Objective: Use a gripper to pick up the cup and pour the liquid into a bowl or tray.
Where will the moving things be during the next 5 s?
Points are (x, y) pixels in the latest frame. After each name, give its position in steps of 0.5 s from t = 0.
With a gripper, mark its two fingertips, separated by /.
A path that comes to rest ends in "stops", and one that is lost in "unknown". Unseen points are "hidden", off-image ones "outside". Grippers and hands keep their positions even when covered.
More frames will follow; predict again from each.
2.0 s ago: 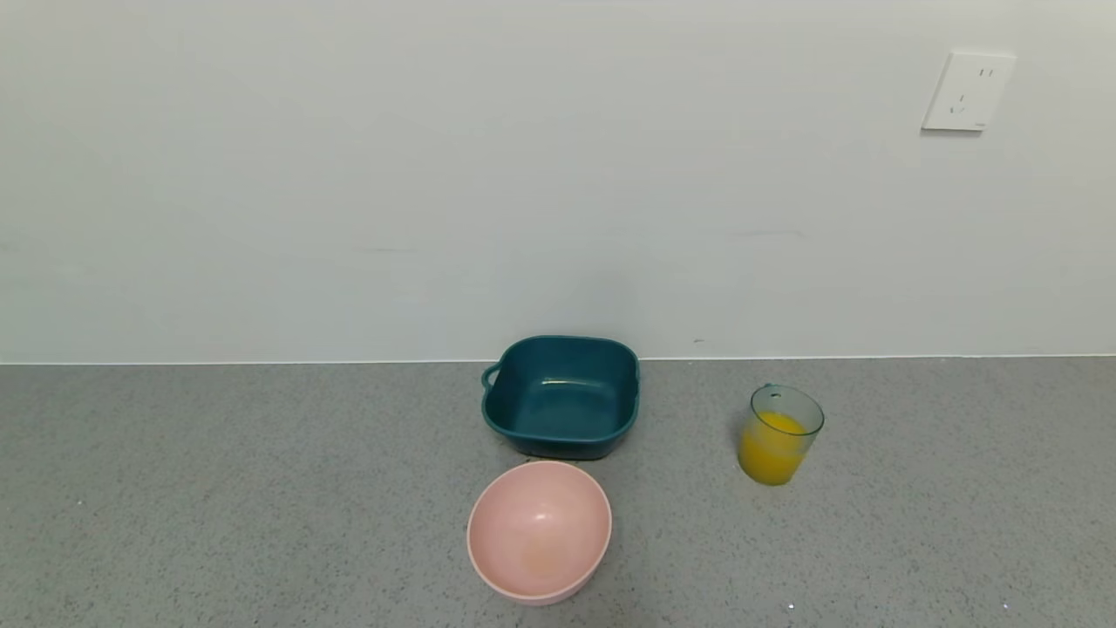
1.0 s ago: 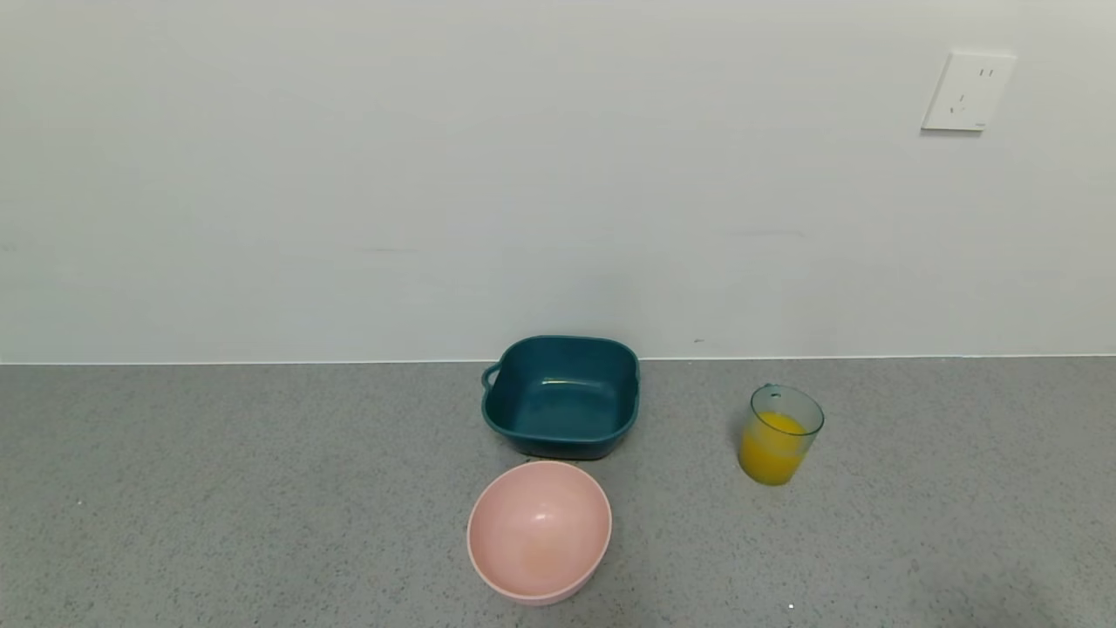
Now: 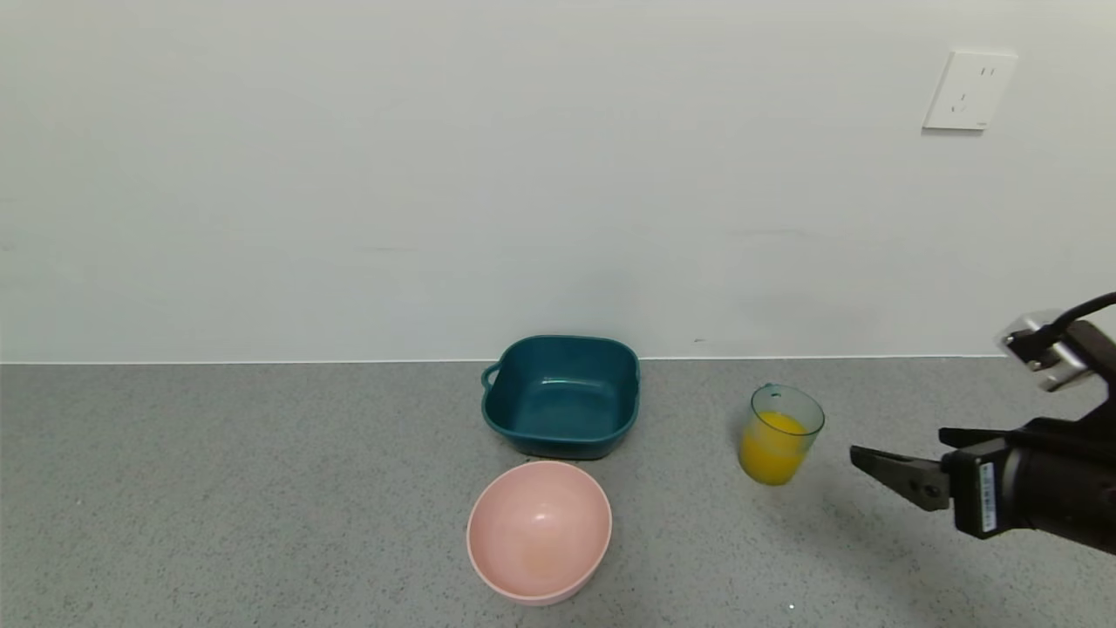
translucent blue cup: (779, 434) (779, 434) (779, 434) (779, 434) (779, 434) (779, 434) (779, 434) (780, 434) (781, 433) (781, 426) (783, 405)
robot's right gripper: (859, 456)/(943, 436) (777, 483)/(856, 471) (758, 477)/(834, 472) (749, 470)/(822, 470) (744, 463)/(815, 463) (740, 441)/(810, 443) (740, 433)/(809, 435) (743, 434)/(800, 436) (745, 434)/(799, 436) (746, 428)/(800, 428) (748, 413)/(803, 408)

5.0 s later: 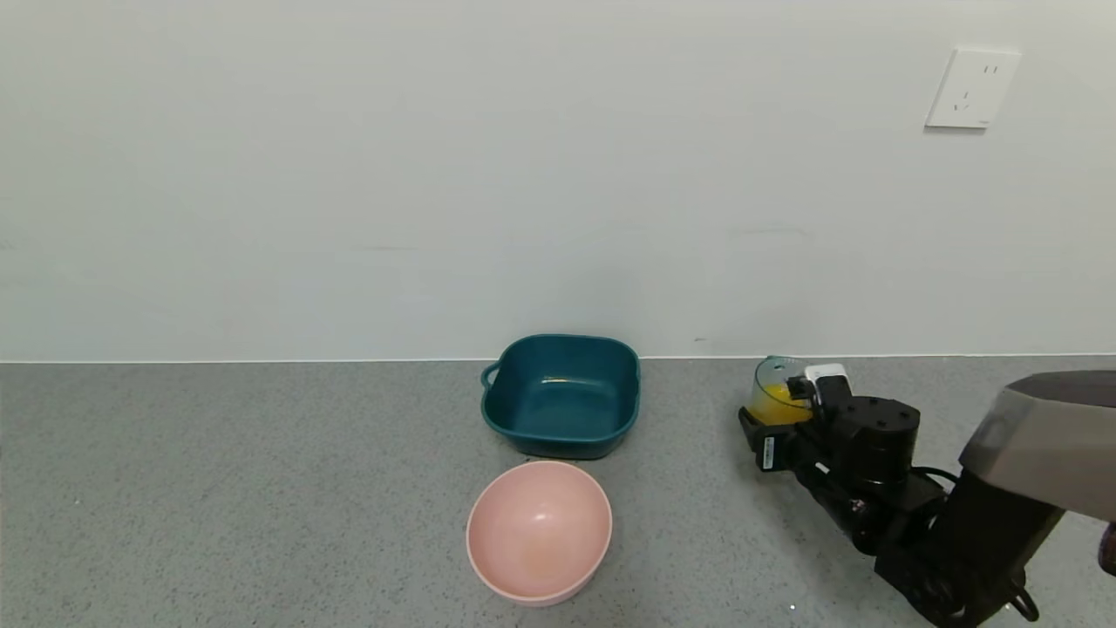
translucent blue cup: (783, 405) (784, 370) (763, 336) (738, 309) (717, 290) (690, 282) (658, 290) (644, 301) (637, 311) (633, 320) (631, 326)
robot's right gripper: (748, 413)/(803, 408) (749, 386)/(805, 378) (728, 347)/(783, 338) (689, 315)/(746, 304) (674, 297)/(731, 286) (654, 296)/(709, 281) (631, 306)/(682, 285) (623, 320)/(671, 293) (621, 332)/(665, 302) (622, 341)/(665, 307) (623, 344)/(663, 308)

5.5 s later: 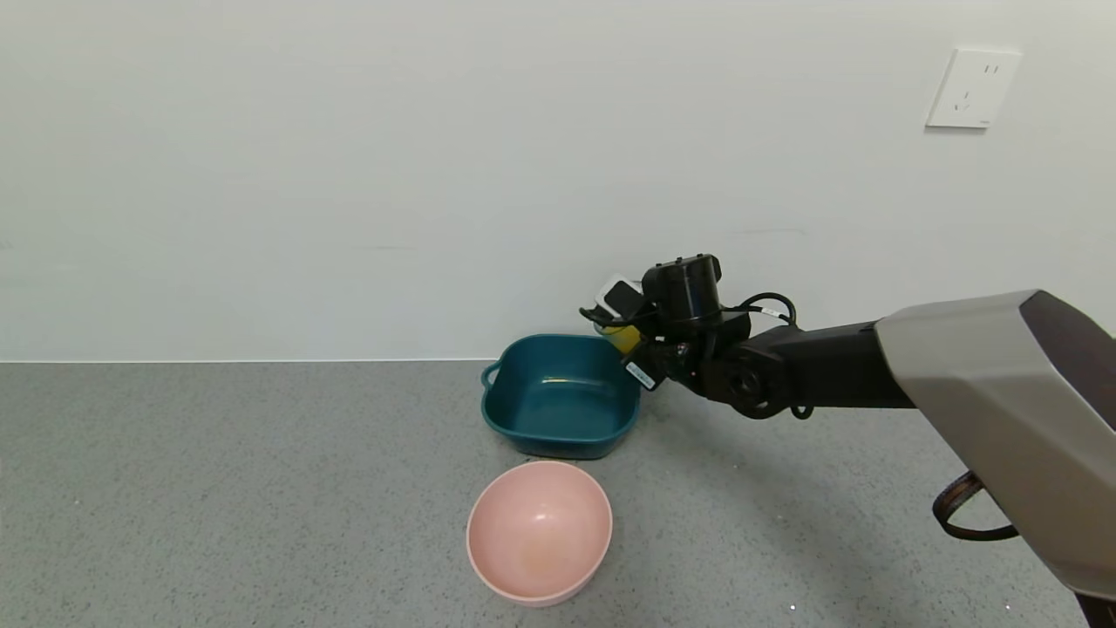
translucent blue cup: (630, 331) (627, 333) (625, 334) (623, 335) (621, 337) (622, 335) (623, 332) (620, 327) (615, 325) stops
robot's right gripper: (629, 351)/(665, 313) (634, 359)/(666, 317) (637, 364)/(662, 318) (643, 361)/(661, 312) (654, 357)/(665, 307) (660, 353)/(664, 301) (667, 343)/(662, 291) (668, 331)/(653, 279) (666, 320)/(644, 271) (659, 322)/(634, 273) (657, 317)/(634, 267)

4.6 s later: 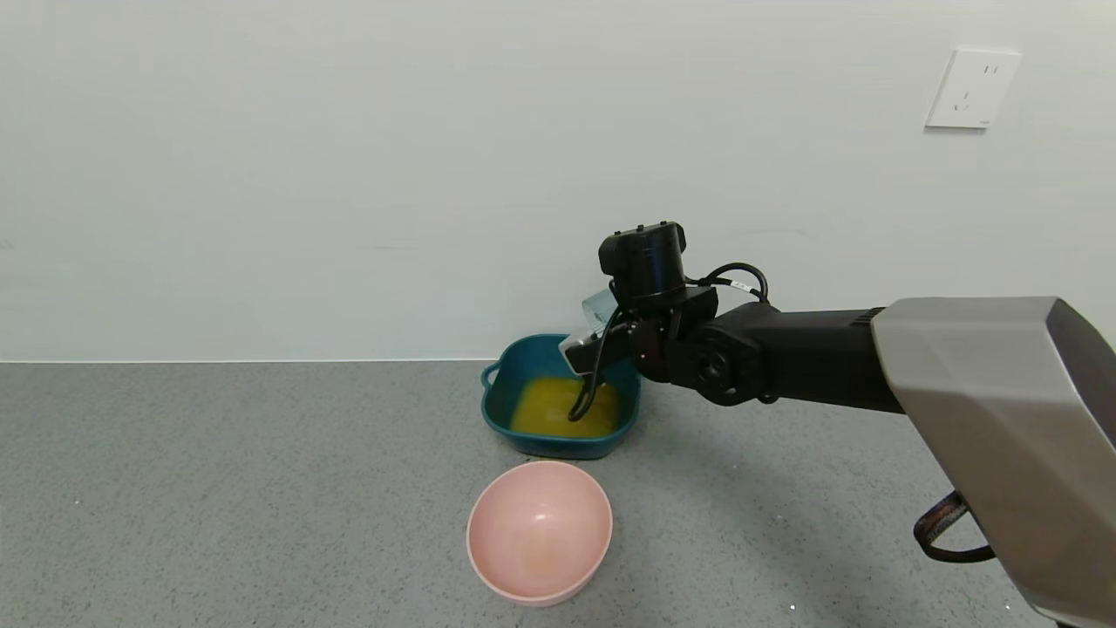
translucent blue cup: (609, 326) (612, 316) (639, 315) (716, 293) (806, 306) (871, 340) (850, 359) (822, 378) (797, 396) (783, 410) (781, 413)
robot's right gripper: (658, 322)/(633, 273) (656, 314)/(636, 263) (666, 340)/(664, 284) (722, 325)/(747, 267) (787, 326)/(850, 294) (821, 348)/(888, 345) (811, 356)/(872, 358) (781, 383)/(836, 381) (763, 403)/(815, 400) (751, 415)/(801, 411) (749, 417)/(798, 413)

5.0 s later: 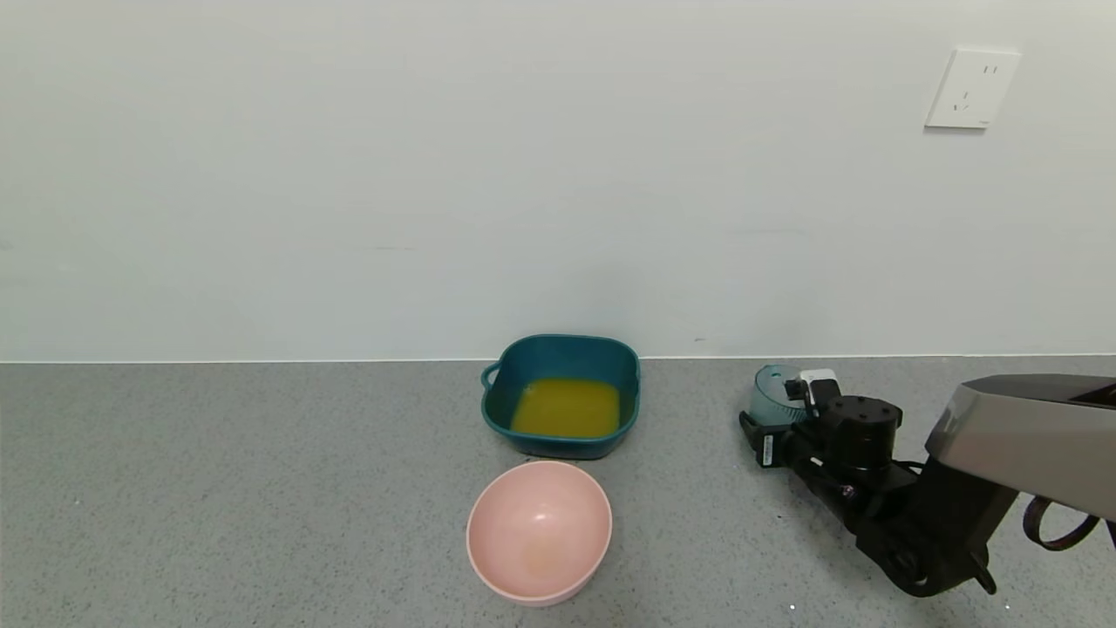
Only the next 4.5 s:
robot's right gripper: (749, 417)/(798, 413) (745, 418)/(802, 414) (749, 428)/(811, 422) (774, 450)/(841, 438) (877, 499)/(959, 473) (1054, 614)/outside outside outside outside outside

